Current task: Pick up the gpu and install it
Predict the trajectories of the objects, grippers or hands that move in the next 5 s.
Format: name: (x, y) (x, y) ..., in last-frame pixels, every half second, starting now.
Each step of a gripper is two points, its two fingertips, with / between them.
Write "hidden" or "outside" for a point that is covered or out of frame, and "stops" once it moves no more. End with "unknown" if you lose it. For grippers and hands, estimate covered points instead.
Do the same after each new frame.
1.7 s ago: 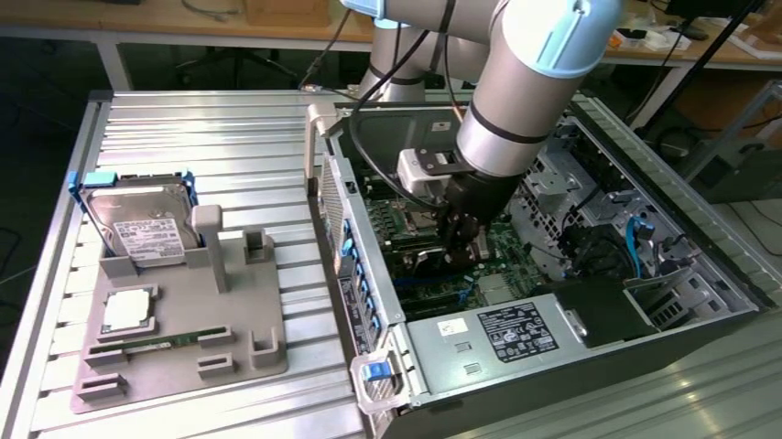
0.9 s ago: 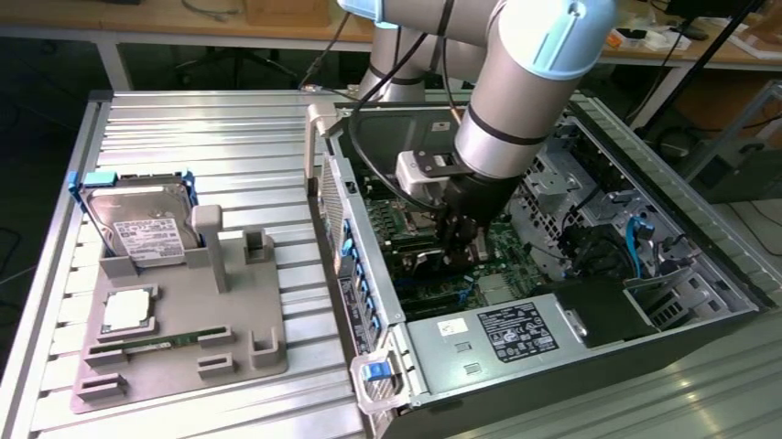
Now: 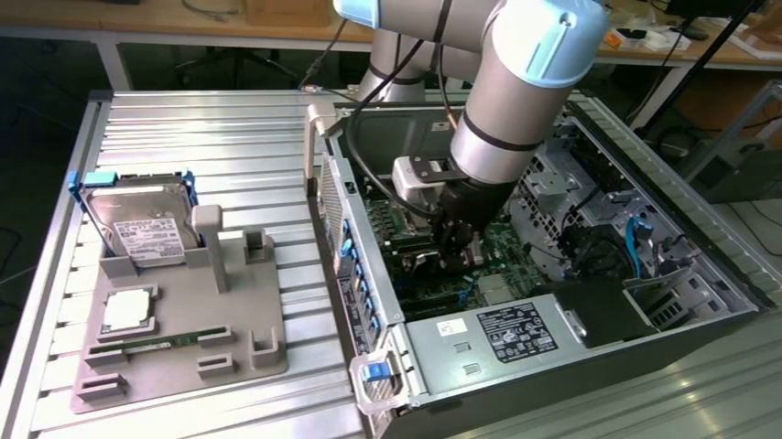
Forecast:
gripper: (432, 261)/(436, 271) (432, 261)/(437, 271) (433, 262)/(437, 273) (431, 264)/(436, 275) (435, 236)/(448, 268) (436, 237)/(448, 264) (439, 244)/(444, 258) (441, 251)/(442, 251) stops

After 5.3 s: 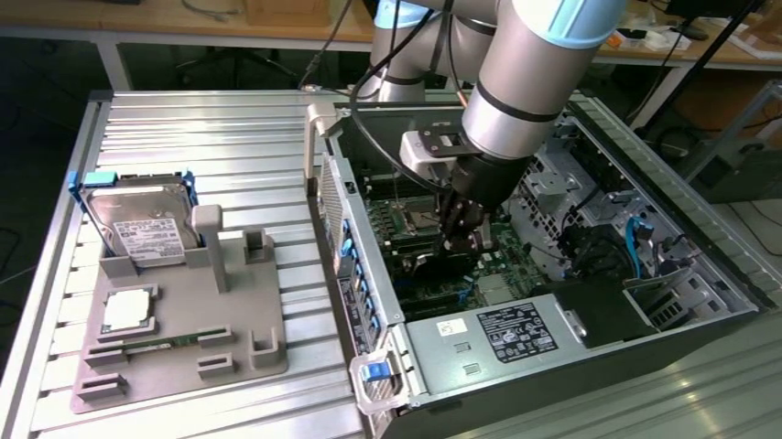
gripper: (441, 251)/(442, 251) (441, 251)/(441, 251) (439, 249)/(439, 250) (437, 253)/(437, 253) (440, 245)/(440, 246) (432, 241)/(432, 242) (418, 242)/(418, 242) (403, 243)/(403, 243) (385, 244)/(385, 244) (381, 244)/(381, 244) (378, 243)/(378, 243)

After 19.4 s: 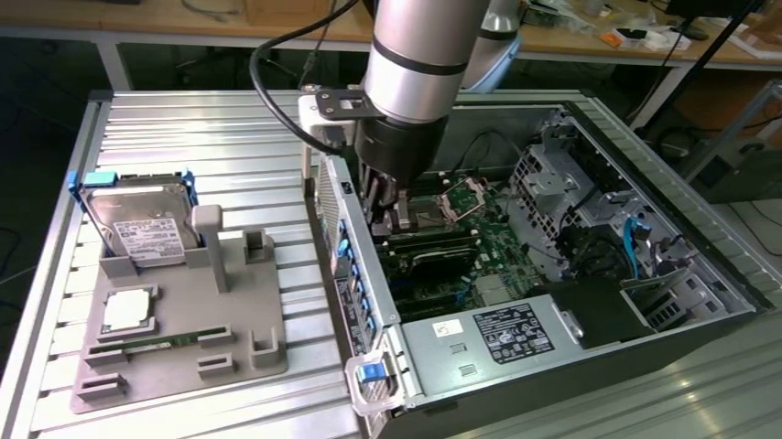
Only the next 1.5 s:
gripper: (369, 242)/(369, 243) (372, 238)/(372, 238) (381, 233)/(382, 234) (387, 233)/(387, 233)

